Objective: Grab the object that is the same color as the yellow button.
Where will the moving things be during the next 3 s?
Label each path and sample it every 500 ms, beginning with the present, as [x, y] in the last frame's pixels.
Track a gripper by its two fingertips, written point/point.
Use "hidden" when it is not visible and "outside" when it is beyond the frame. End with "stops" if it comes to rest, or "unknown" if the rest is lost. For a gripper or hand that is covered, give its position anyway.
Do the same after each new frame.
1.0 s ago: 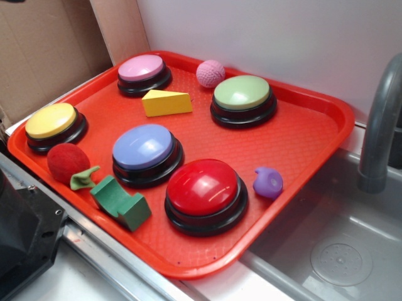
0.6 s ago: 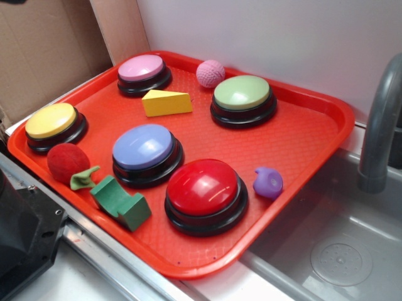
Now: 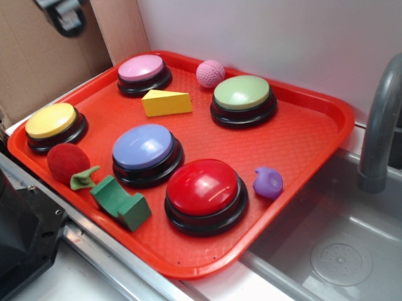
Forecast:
yellow triangular block: [166, 103] [166, 103] [166, 103] [165, 97] [159, 71] [152, 44] [146, 17]
robot's right gripper: [56, 13]/[74, 30] [125, 42]/[137, 64] [153, 78]/[164, 99] [157, 95]/[168, 116] [159, 103]/[165, 119] [158, 94]/[166, 105] [130, 27]/[154, 28]

